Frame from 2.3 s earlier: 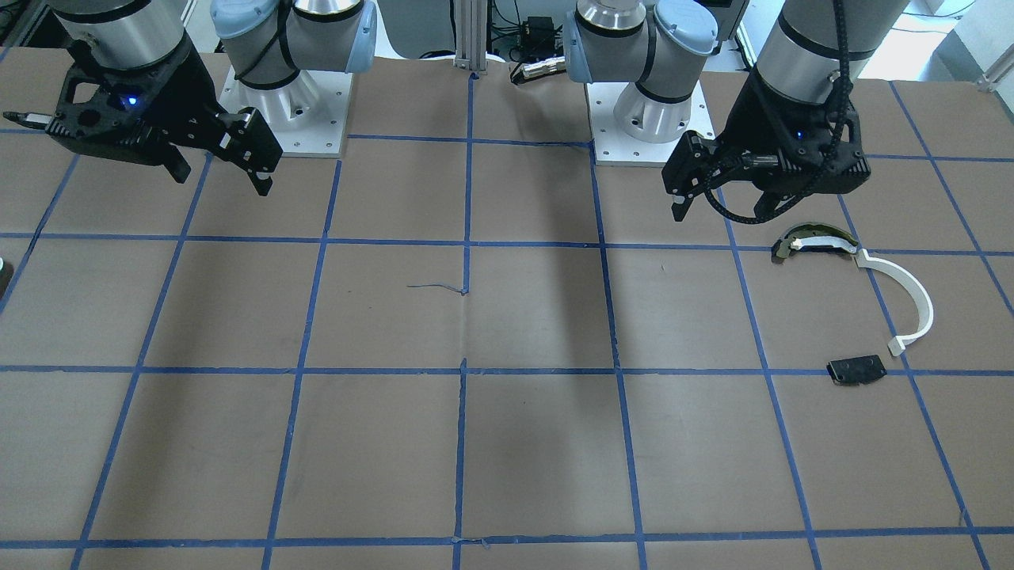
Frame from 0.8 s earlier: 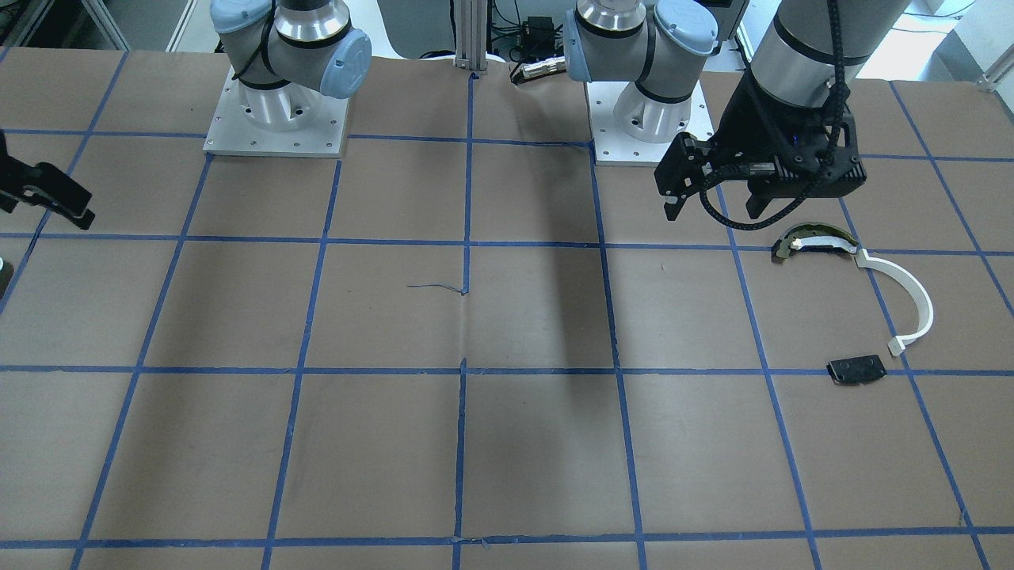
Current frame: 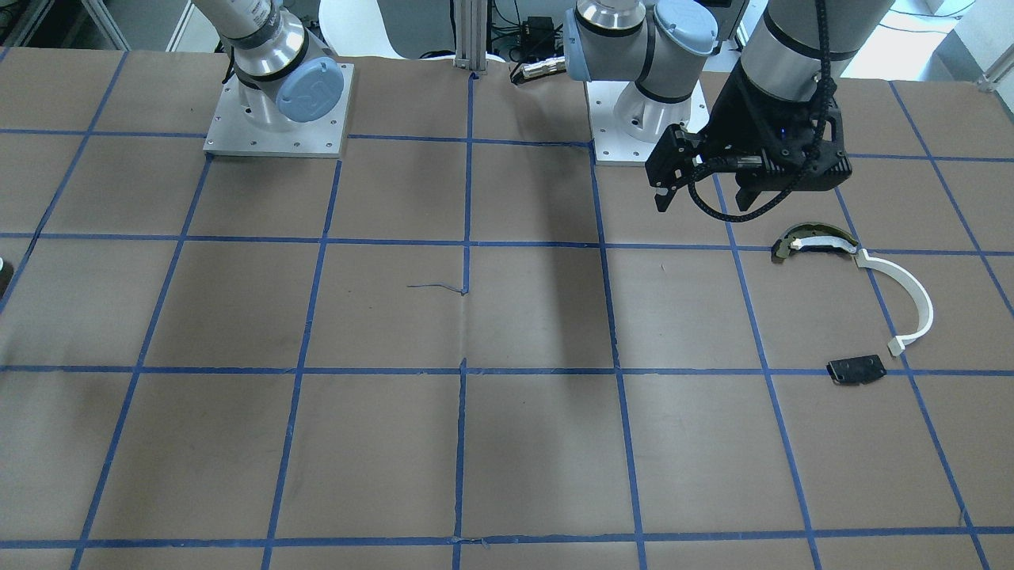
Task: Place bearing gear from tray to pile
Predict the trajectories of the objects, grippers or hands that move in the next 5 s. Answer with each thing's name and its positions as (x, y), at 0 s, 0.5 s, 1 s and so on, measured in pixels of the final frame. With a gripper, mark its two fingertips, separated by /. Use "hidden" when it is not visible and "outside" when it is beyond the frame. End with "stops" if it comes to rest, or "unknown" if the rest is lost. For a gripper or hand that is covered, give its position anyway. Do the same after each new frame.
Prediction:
robot's right gripper: outside outside outside outside outside outside outside outside outside (27, 351)/(12, 350) (305, 376)/(291, 370)

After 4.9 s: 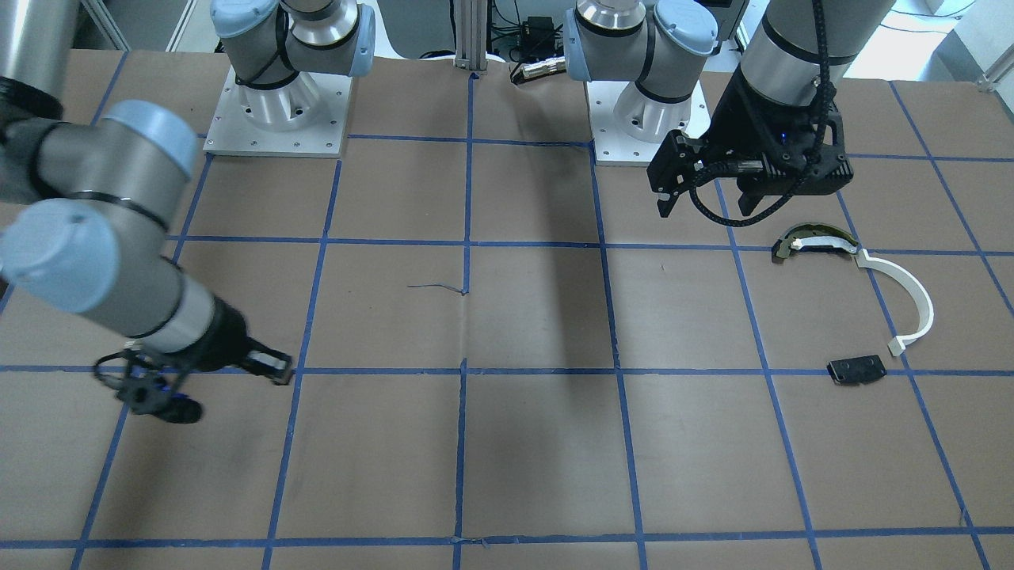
small black bearing gear: (287, 375) (399, 356) (512, 336) (534, 332) hidden hidden hidden hidden hidden hidden hidden
robot's left gripper: (737, 211)/(664, 212) (738, 210)/(665, 211) (739, 210)/(665, 210) (738, 212)/(665, 213) (667, 262)/(599, 268) (583, 303)/(524, 308) (575, 334)/(519, 332) (572, 336)/(518, 332) (569, 335)/(516, 333) (559, 334)/(522, 332) (551, 342)/(537, 341)
robot's right gripper: (273, 377)/(259, 371) (483, 361)/(470, 355) (534, 326)/(521, 321) (520, 329)/(473, 309) (292, 357)/(235, 339) (51, 332)/outside outside outside outside outside outside

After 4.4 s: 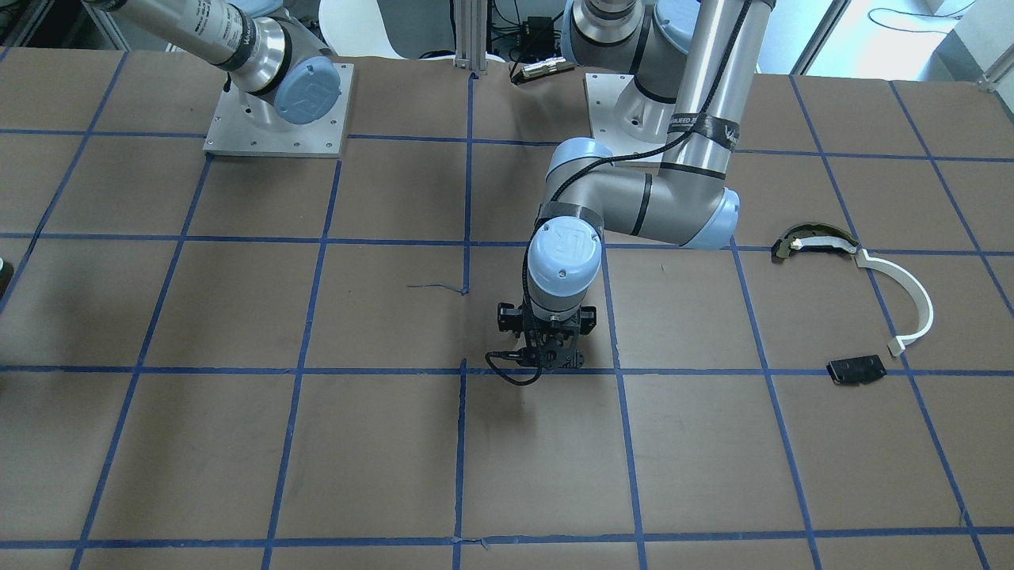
small black bearing gear: hidden hidden hidden hidden (176, 348) (279, 344) (451, 338) (505, 333) (505, 329) (504, 326) hidden
robot's left gripper: (563, 333)/(518, 331) (547, 337)/(533, 336) (661, 360)/(645, 358) (836, 344)/(821, 340) (843, 335)/(829, 332) (864, 340)/(839, 334) (901, 333)/(848, 320) (849, 326)/(791, 316) (739, 328)/(680, 323) (596, 320)/(541, 318) (544, 328)/(494, 329)
robot's right gripper: outside outside outside outside (85, 336)/(74, 330) (323, 353)/(312, 344) (474, 340)/(464, 331) (501, 327)/(491, 318) (464, 348)/(429, 317) (293, 317)/(240, 290) (213, 234)/(149, 211)

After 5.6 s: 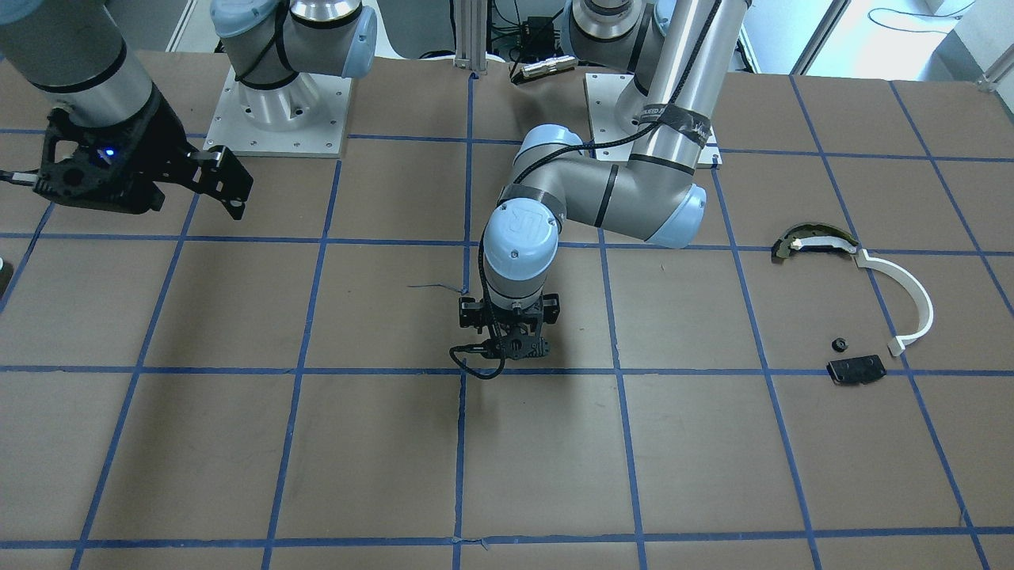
robot's left gripper: (529, 325)/(481, 327) (527, 326)/(484, 328) (522, 339)/(509, 339) (640, 372)/(625, 371) (802, 361)/(787, 359) (840, 351)/(828, 349) (829, 355)/(817, 353) (825, 352)/(813, 350) (825, 349)/(814, 347) (843, 348)/(810, 343) (844, 340)/(801, 334)

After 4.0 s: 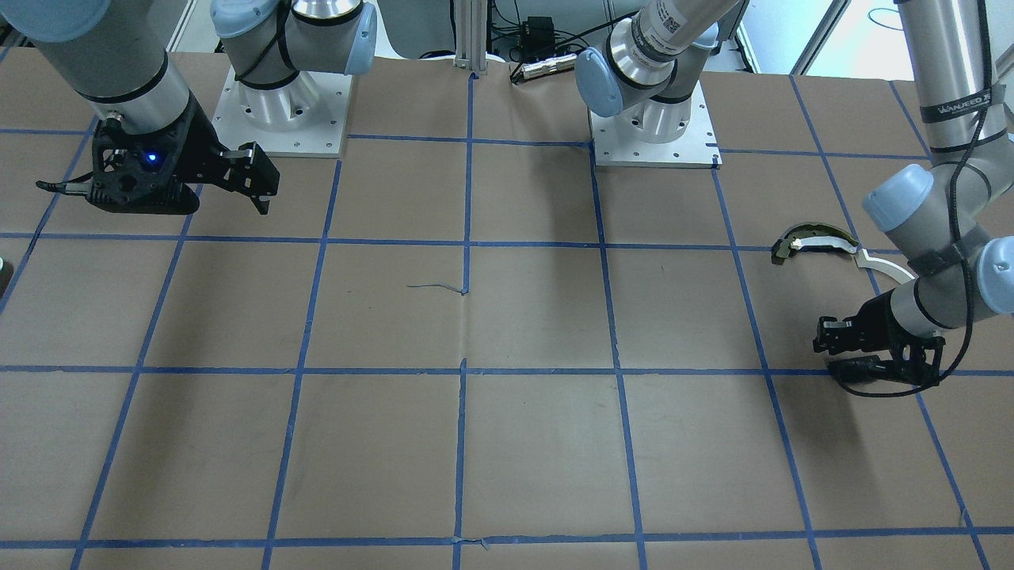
robot's left gripper: (825, 349)/(814, 347) (842, 348)/(811, 343) (845, 340)/(801, 334) (832, 336)/(788, 331) (821, 334)/(783, 332) (830, 334)/(786, 332) (817, 332)/(764, 329) (764, 284)/(693, 282) (757, 225)/(677, 223) (761, 203)/(684, 202) (764, 201)/(687, 200)
robot's right gripper: (263, 208)/(189, 206) (265, 211)/(191, 209) (260, 218)/(185, 215) (262, 222)/(188, 220) (265, 221)/(191, 219) (266, 221)/(193, 219) (261, 230)/(187, 228) (263, 212)/(187, 210) (288, 178)/(216, 176) (286, 161)/(213, 158) (286, 154)/(213, 150)

